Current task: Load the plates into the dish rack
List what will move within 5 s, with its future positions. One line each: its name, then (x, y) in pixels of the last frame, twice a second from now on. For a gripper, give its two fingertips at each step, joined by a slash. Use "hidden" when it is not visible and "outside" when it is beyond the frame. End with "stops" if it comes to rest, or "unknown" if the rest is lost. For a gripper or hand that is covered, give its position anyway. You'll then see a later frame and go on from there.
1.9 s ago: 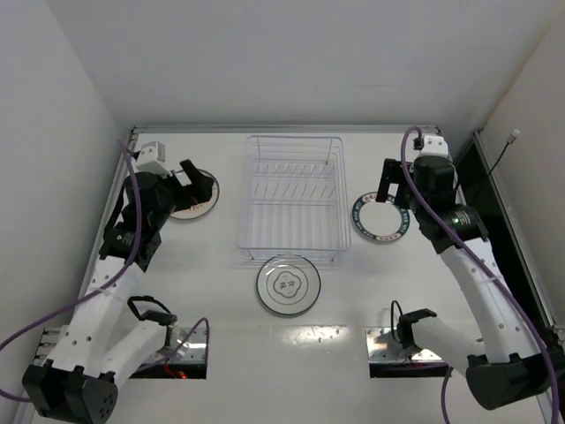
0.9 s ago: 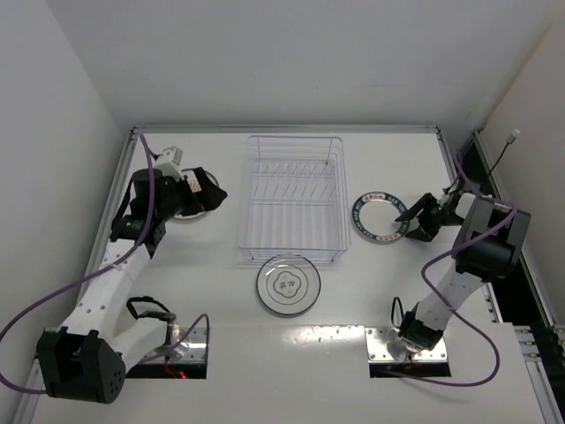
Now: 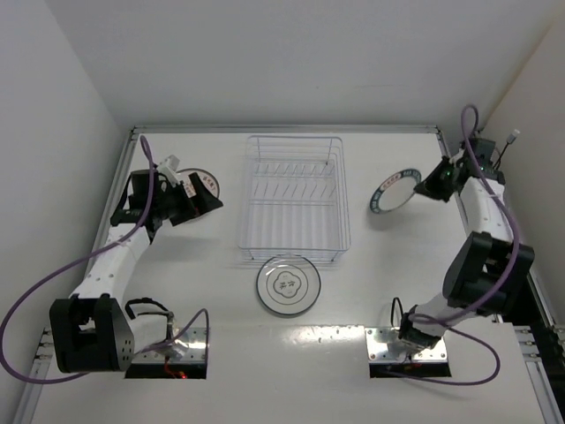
green-rimmed plate: (395, 191) (375, 144) (343, 162) (340, 165) (334, 170) stops
orange sunburst plate: (191, 193) (191, 193) (191, 193) (191, 193) (191, 193) (191, 193) (191, 193) (191, 193) (191, 192) (192, 186) (196, 181)
robot's left gripper: (199, 212)/(221, 203) (187, 209)/(213, 201) (180, 208)/(207, 200) (179, 208)/(206, 200) (174, 210)/(201, 201) (160, 223)/(185, 204) (176, 226)/(189, 202) (173, 213)/(182, 195) (175, 225)/(183, 208) (173, 204)/(173, 204) (166, 185)/(166, 185)
robot's right gripper: (415, 189)/(415, 189) (395, 144)/(395, 144) (361, 155)/(361, 155) (355, 146)/(355, 146) (338, 161)/(339, 161) (318, 153)/(351, 151) (316, 173)/(348, 169) (318, 182)/(349, 176) (323, 188)/(354, 181) (325, 192)/(352, 186) (329, 193)/(331, 193)

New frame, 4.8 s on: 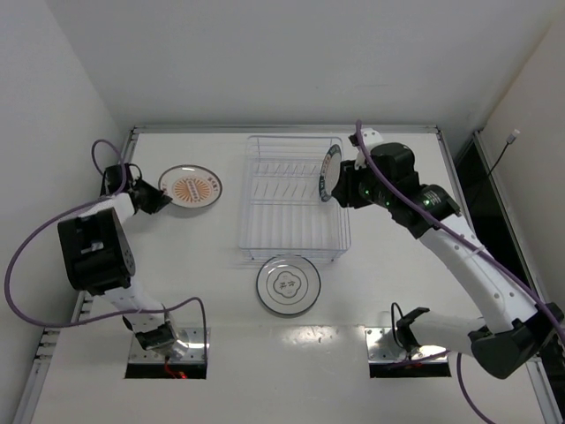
orange sunburst plate: (190, 186) (207, 173) (237, 178) (277, 189) (308, 169) (327, 157) (329, 163) (327, 166) (321, 170) stops
robot's left gripper: (170, 198)/(170, 198) (168, 171)/(168, 171) (217, 196)/(217, 196) (239, 199)/(239, 199) (217, 198)/(228, 191) (208, 205)/(221, 199) (204, 208)/(218, 202) (204, 209)/(218, 203) (210, 232)/(230, 224) (232, 270)/(250, 259) (256, 281)/(274, 273)
robot's right gripper: (334, 192)/(340, 191) (311, 189)/(320, 186) (288, 189)/(298, 191) (297, 188)/(297, 188) (337, 155)/(337, 155) (343, 146)/(343, 146) (347, 149)/(347, 149) (336, 154)/(336, 154) (325, 162)/(336, 161) (323, 154)/(358, 152) (345, 194)/(364, 192)

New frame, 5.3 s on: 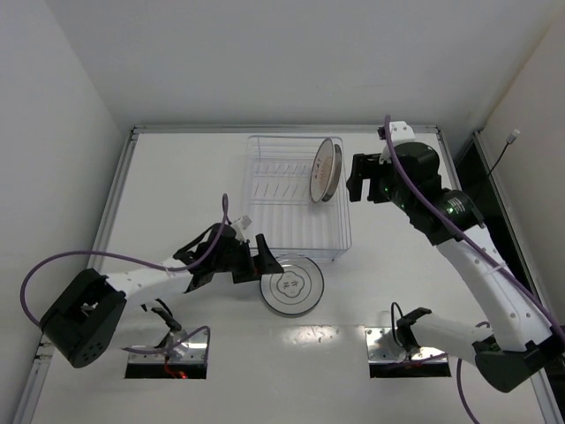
white plate with black emblem: (292, 284) (292, 284) (292, 284) (293, 284) (296, 285) (296, 286) (296, 286) (296, 286) (298, 285) (300, 283) (304, 260)
robot's left gripper: (263, 276)/(283, 270) (255, 283)/(278, 277) (267, 278)/(285, 276) (266, 279)/(282, 278) (267, 284)/(280, 283) (255, 283)/(275, 279) (251, 302)/(267, 289) (260, 299)/(273, 285) (271, 295)/(275, 292) (276, 295)/(276, 295) (268, 280)/(268, 280)
robot's right gripper: (349, 183)/(378, 180) (342, 185)/(373, 181) (347, 186)/(379, 181) (352, 185)/(384, 180) (355, 186)/(387, 182) (356, 186)/(388, 182) (357, 186)/(389, 182) (357, 187)/(388, 183) (359, 189)/(390, 185) (360, 190)/(391, 186) (348, 204)/(363, 201)

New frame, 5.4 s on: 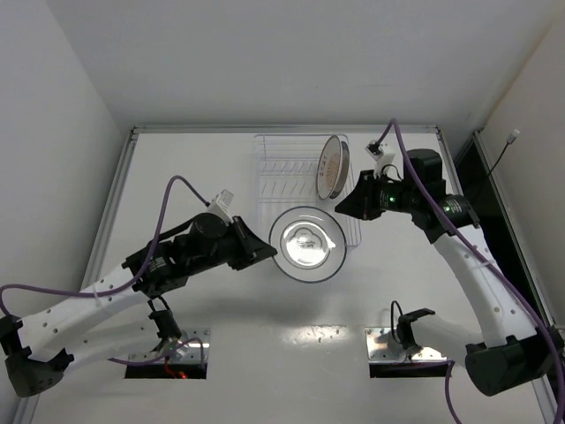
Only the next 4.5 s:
white plate with black emblem: (307, 244) (306, 239) (303, 234) (302, 230) (301, 227) (315, 181) (324, 151) (328, 160) (320, 165) (318, 166)
robot's left gripper: (276, 251)/(276, 251) (276, 246)/(276, 246) (273, 235)/(273, 235) (270, 233)/(270, 233) (269, 232)/(269, 232) (253, 237)/(275, 230) (233, 233)/(258, 224) (225, 231)/(252, 223) (223, 230)/(251, 222) (237, 208)/(266, 200)
robot's right gripper: (336, 209)/(336, 209) (328, 214)/(330, 213) (330, 220)/(334, 220) (331, 224)/(335, 224) (331, 221)/(331, 221) (341, 181)/(341, 181) (353, 137)/(353, 137) (345, 148)/(345, 148) (329, 151)/(329, 151) (321, 157)/(323, 156)

